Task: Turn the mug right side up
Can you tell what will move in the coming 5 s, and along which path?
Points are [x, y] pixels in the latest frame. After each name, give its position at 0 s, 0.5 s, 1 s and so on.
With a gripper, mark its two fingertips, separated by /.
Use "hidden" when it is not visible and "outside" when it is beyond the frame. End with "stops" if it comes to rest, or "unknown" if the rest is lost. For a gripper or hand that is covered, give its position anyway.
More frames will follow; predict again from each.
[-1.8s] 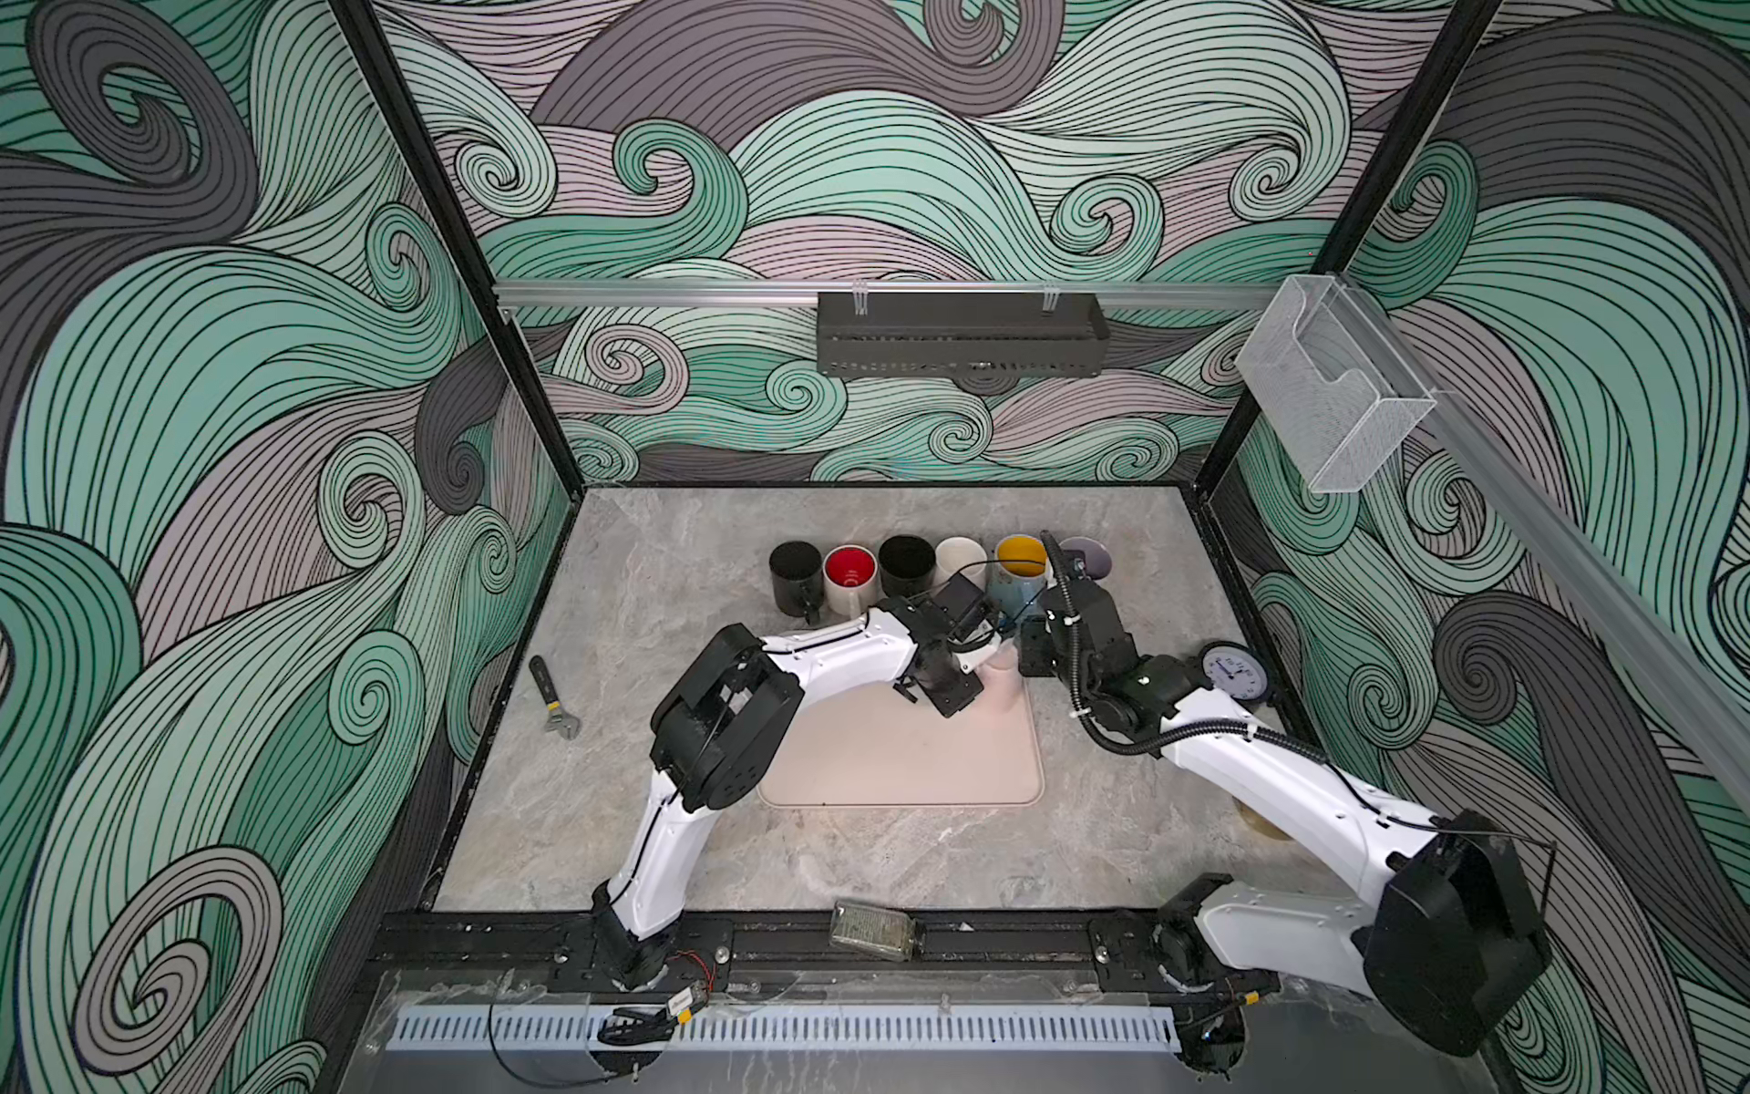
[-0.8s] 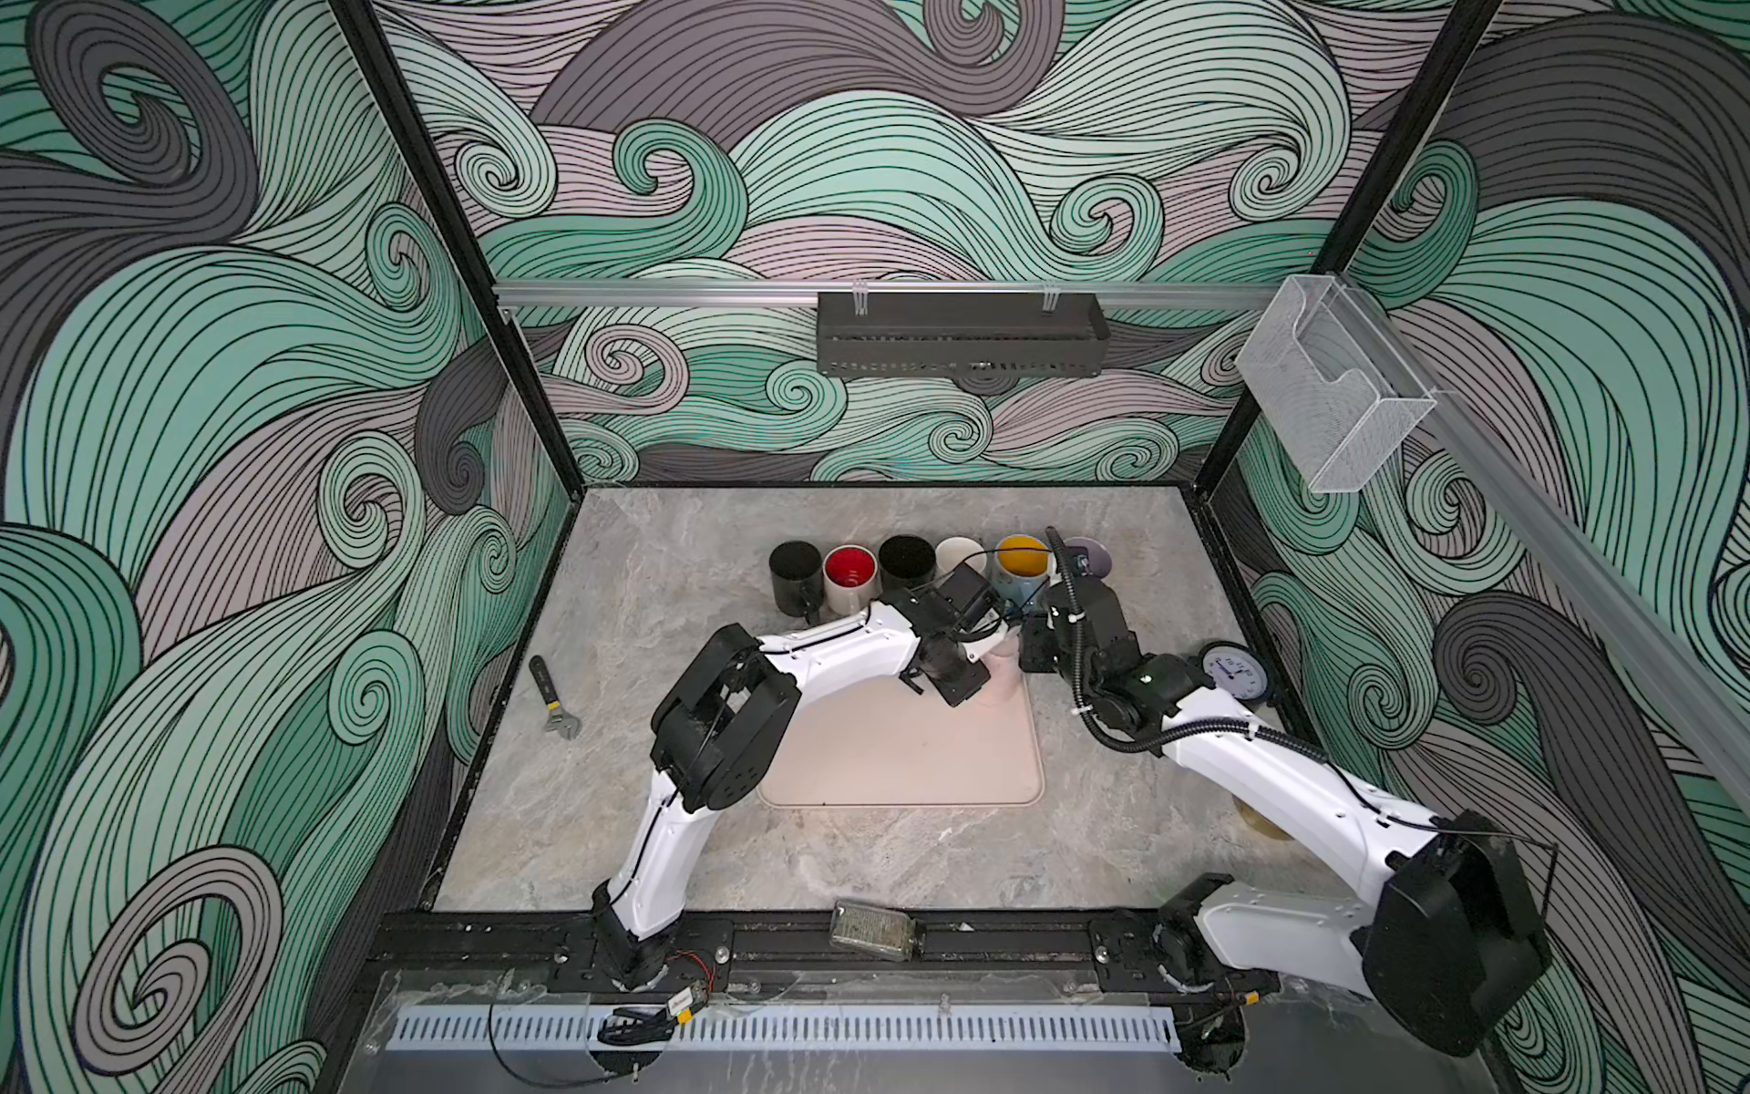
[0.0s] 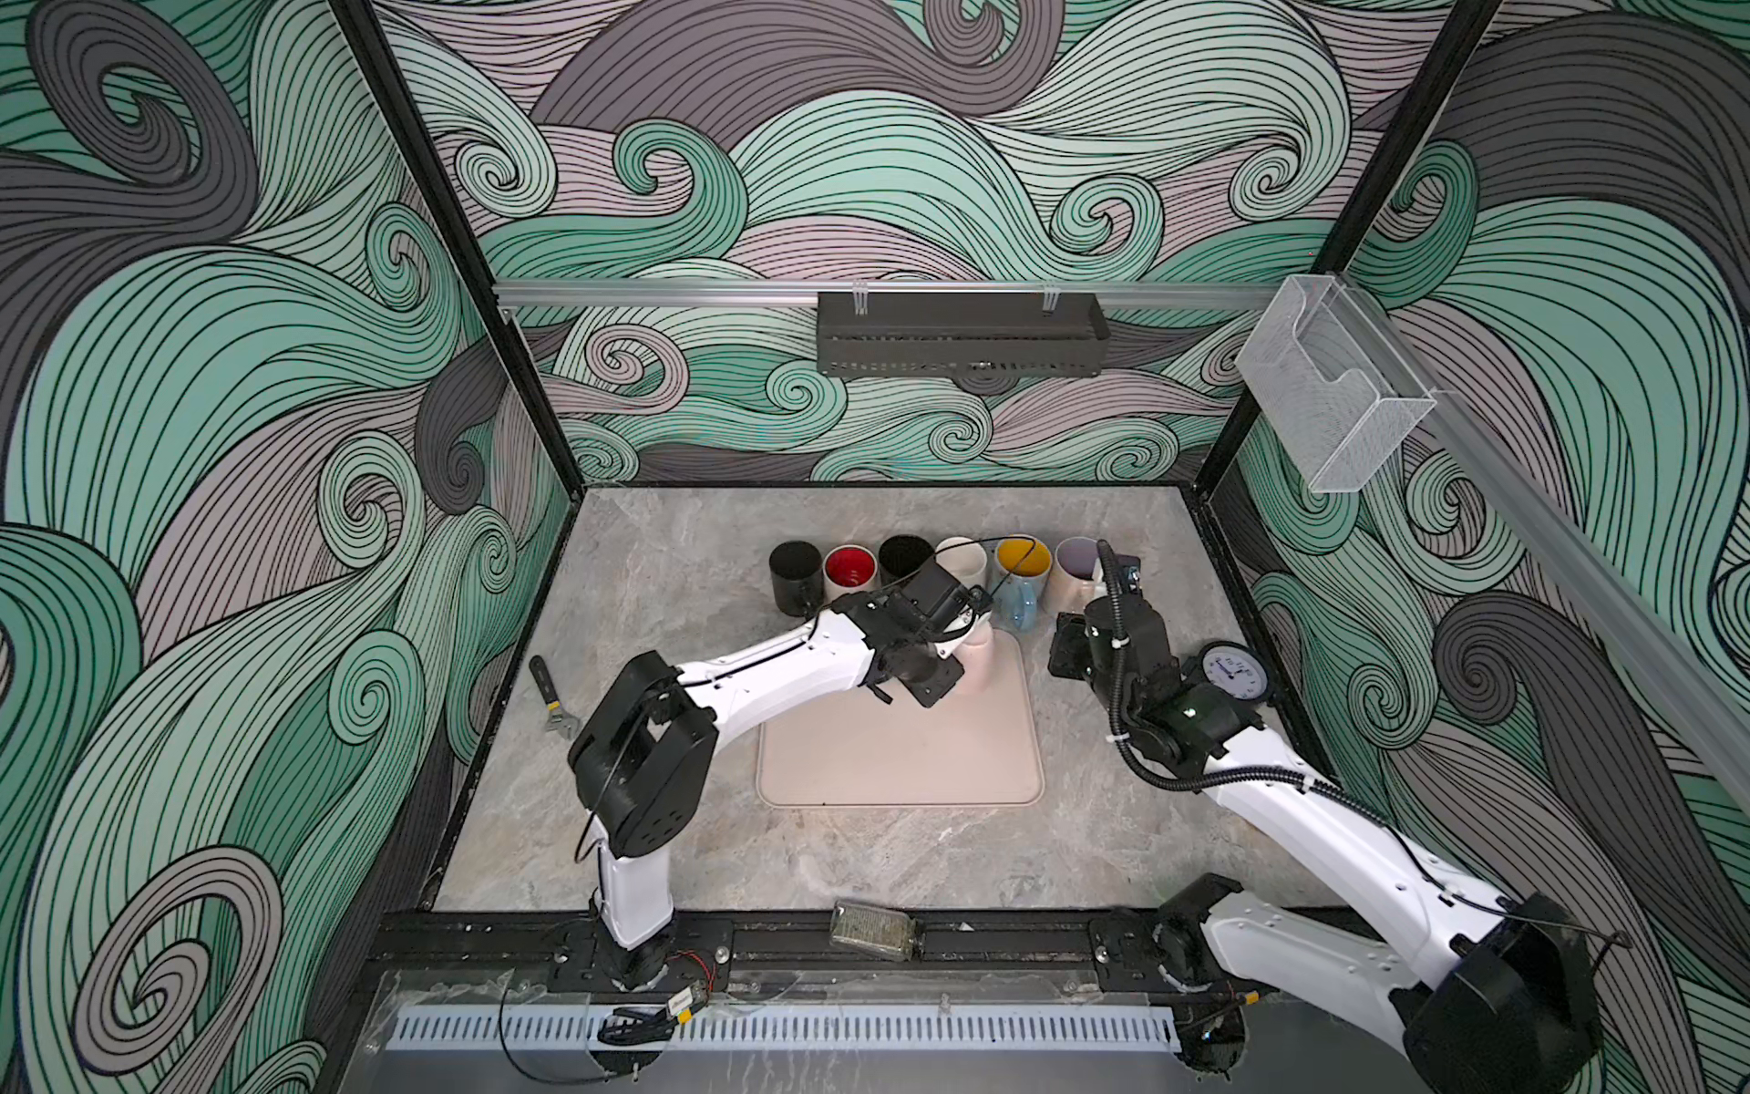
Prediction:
pale pink mug: [965, 651] [924, 577] [907, 533] [913, 530] [915, 530] [914, 533] [915, 533] [912, 533] [903, 533] [864, 531] [820, 529]
robot's left gripper: [935, 667]/[942, 674] [909, 615]/[917, 619] [899, 567]/[904, 567] [909, 570]/[911, 569] [909, 567]/[912, 567] [913, 574]/[915, 573] [922, 578]/[924, 577] [921, 571]/[924, 570] [884, 604]/[908, 594] [822, 640]/[863, 625] [699, 651]/[759, 617]
robot's right gripper: [1059, 618]/[1082, 621] [1032, 623]/[1054, 628] [953, 611]/[969, 614] [933, 599]/[940, 598] [931, 593]/[932, 591] [928, 579]/[928, 579] [924, 575]/[923, 577] [917, 564]/[917, 566] [912, 574]/[913, 576] [901, 571]/[904, 573] [830, 563]/[837, 563]

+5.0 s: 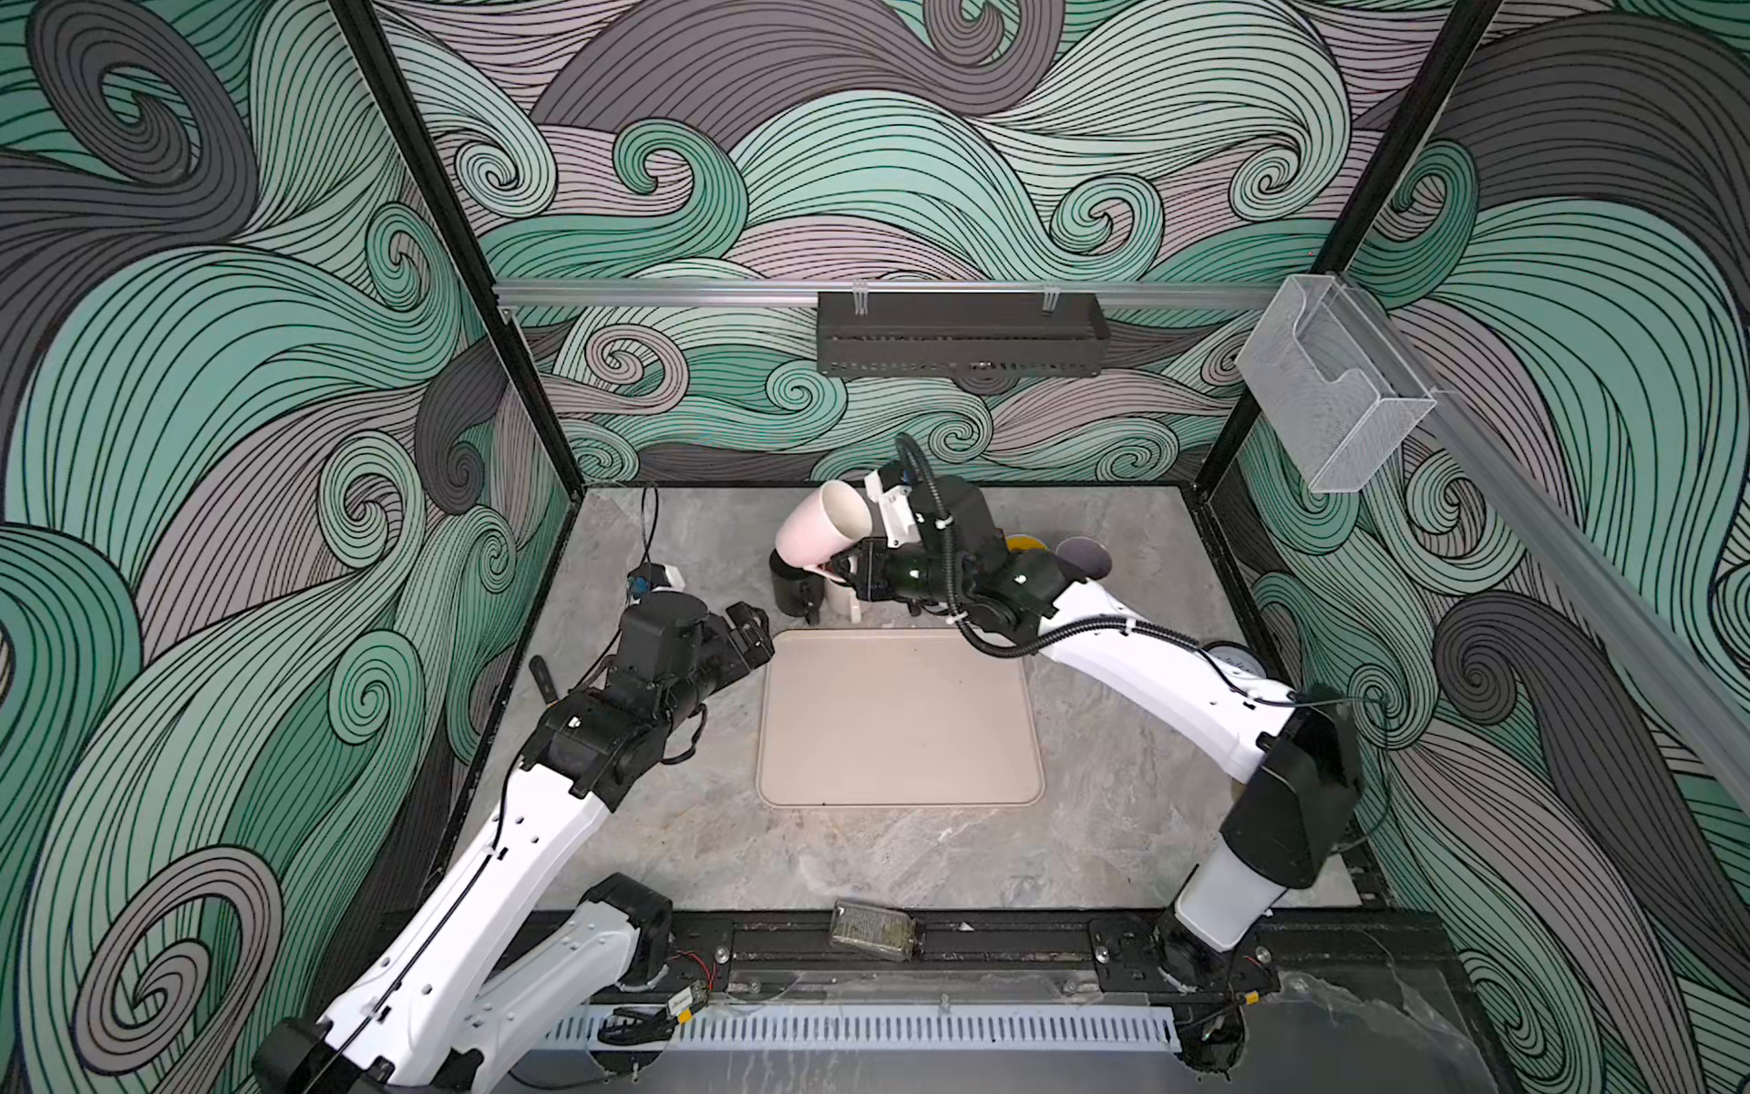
pale pink mug: [823, 528] [784, 551] [750, 572] [747, 586] stops
robot's left gripper: [704, 650]/[763, 616] [691, 689]/[753, 656] [724, 712]/[778, 678] [732, 721]/[784, 687] [737, 718]/[787, 684] [739, 717]/[790, 683] [741, 719]/[791, 685] [741, 715]/[792, 683] [737, 713]/[790, 682] [712, 698]/[773, 669] [697, 644]/[764, 622]
robot's right gripper: [834, 562]/[841, 562] [783, 589]/[791, 586] [767, 601]/[775, 598] [764, 616]/[772, 612] [767, 616]/[773, 613] [767, 619]/[774, 616] [767, 621]/[774, 617] [759, 619]/[776, 611] [761, 620]/[782, 610] [803, 585]/[847, 563] [967, 613]/[1037, 594]

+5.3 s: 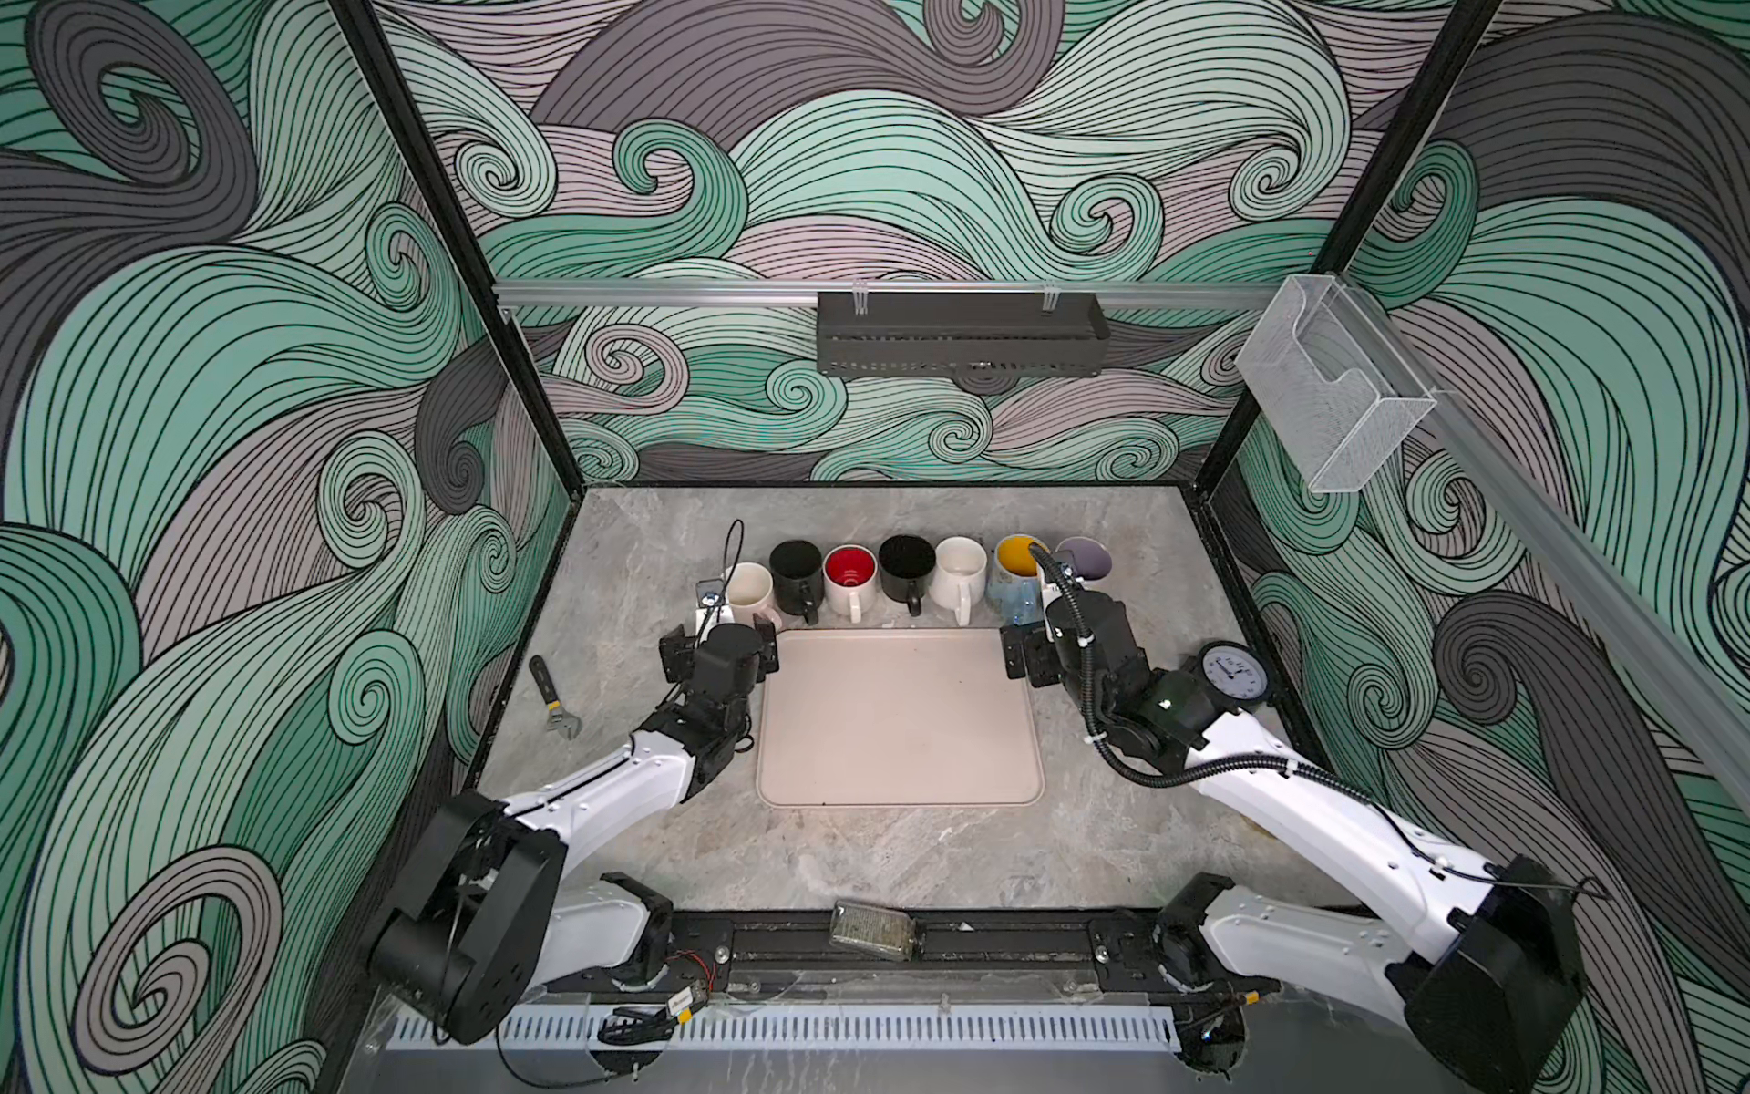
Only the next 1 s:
robot's left gripper: [682, 628]/[751, 618] [612, 624]/[682, 610] [625, 633]/[690, 621]
robot's right gripper: [1009, 626]/[1082, 609] [1016, 618]/[1089, 604] [1057, 628]/[1128, 621]

